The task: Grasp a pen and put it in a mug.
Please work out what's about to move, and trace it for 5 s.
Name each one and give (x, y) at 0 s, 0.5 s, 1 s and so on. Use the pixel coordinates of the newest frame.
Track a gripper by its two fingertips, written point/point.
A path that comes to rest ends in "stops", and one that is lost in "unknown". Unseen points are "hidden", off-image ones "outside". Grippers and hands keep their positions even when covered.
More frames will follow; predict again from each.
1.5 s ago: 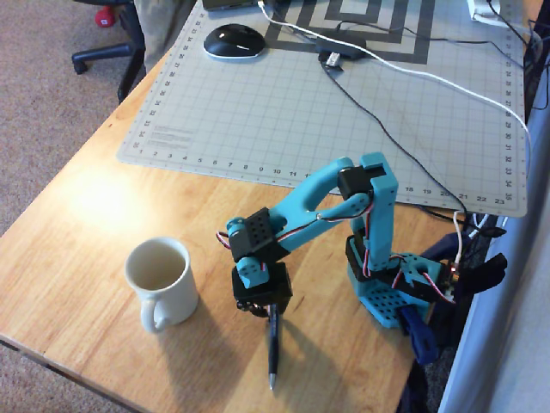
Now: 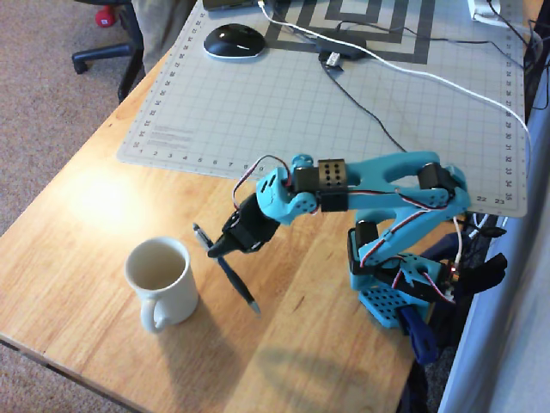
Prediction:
black pen: (228, 270) (200, 262) (172, 254) (150, 247) (155, 282) stops
gripper: (213, 247)/(210, 252) (165, 187)/(164, 195) (146, 190)/(146, 197) (141, 231)/(141, 239) (138, 221)/(138, 233) (169, 191)/(169, 191) (237, 205)/(237, 204) (266, 237)/(266, 237) (293, 255)/(293, 255) (293, 255)/(293, 255) unknown

